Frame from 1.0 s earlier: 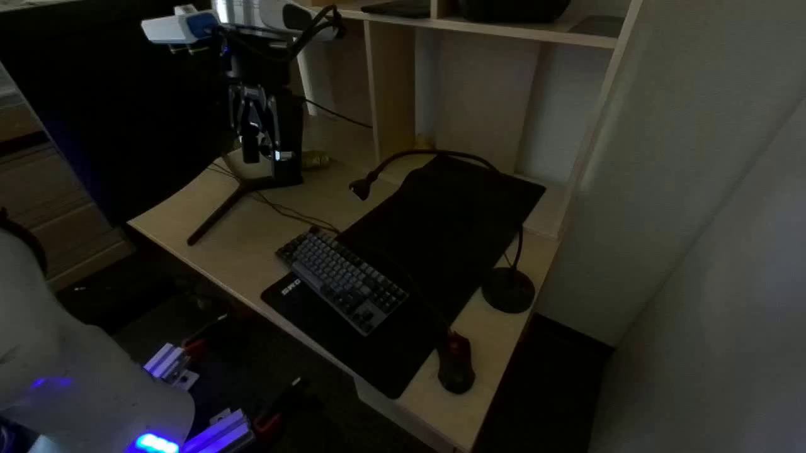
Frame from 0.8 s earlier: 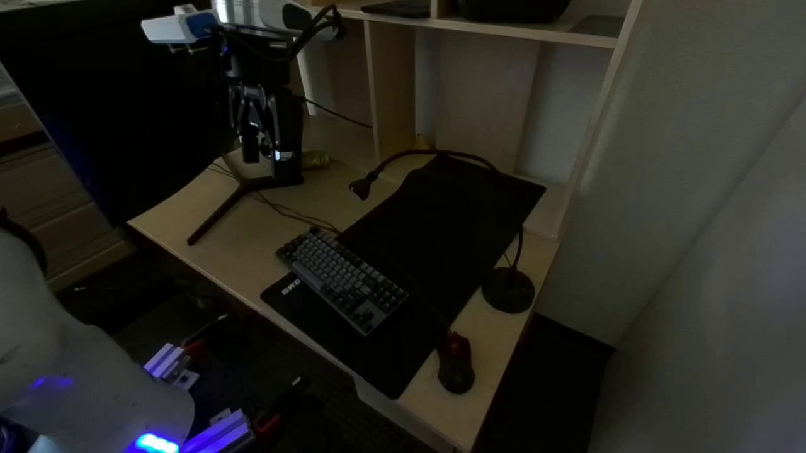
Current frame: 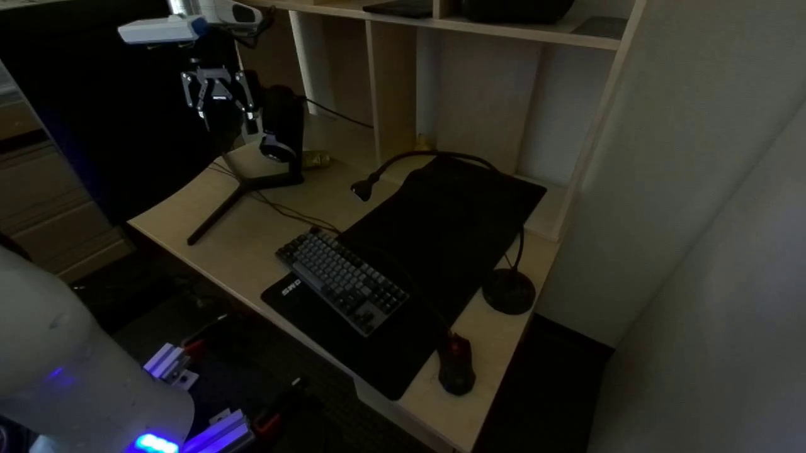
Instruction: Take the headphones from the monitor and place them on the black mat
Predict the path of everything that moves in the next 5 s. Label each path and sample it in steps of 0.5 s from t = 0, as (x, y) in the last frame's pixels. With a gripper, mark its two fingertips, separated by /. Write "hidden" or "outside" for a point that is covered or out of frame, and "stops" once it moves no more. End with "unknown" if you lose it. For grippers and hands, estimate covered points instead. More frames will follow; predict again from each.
black and silver headphones: (281, 125) (281, 125) (281, 125) (281, 125) (281, 125) (281, 125) (281, 126) (265, 115) (258, 108) (254, 103) (249, 98)
gripper: (254, 132)/(217, 131) (267, 132)/(231, 129) (282, 106)/(247, 100) (276, 129)/(242, 124) (284, 109)/(252, 104) (290, 105)/(263, 103) (287, 110)/(272, 108) (281, 96)/(265, 90) (279, 78)/(263, 70) (272, 95)/(257, 87) (258, 69)/(242, 64)

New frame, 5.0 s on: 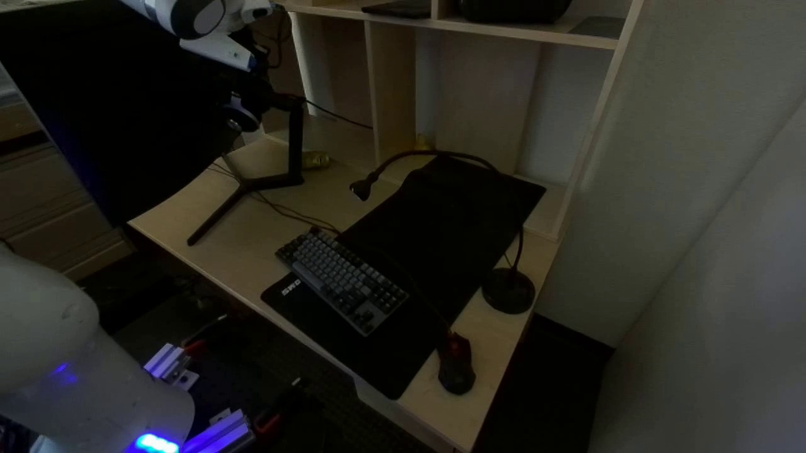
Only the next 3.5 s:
black and silver headphones: (249, 98) (262, 77) (281, 68) (313, 112) (334, 161) (384, 171) (441, 183) (454, 185)
gripper: (258, 69)/(242, 64) (267, 48)/(251, 44) (288, 11)/(270, 6) (339, 94)/(326, 87) (348, 142)/(338, 133) (402, 155)/(396, 144) (455, 171)/(452, 159) (464, 181)/(462, 169)

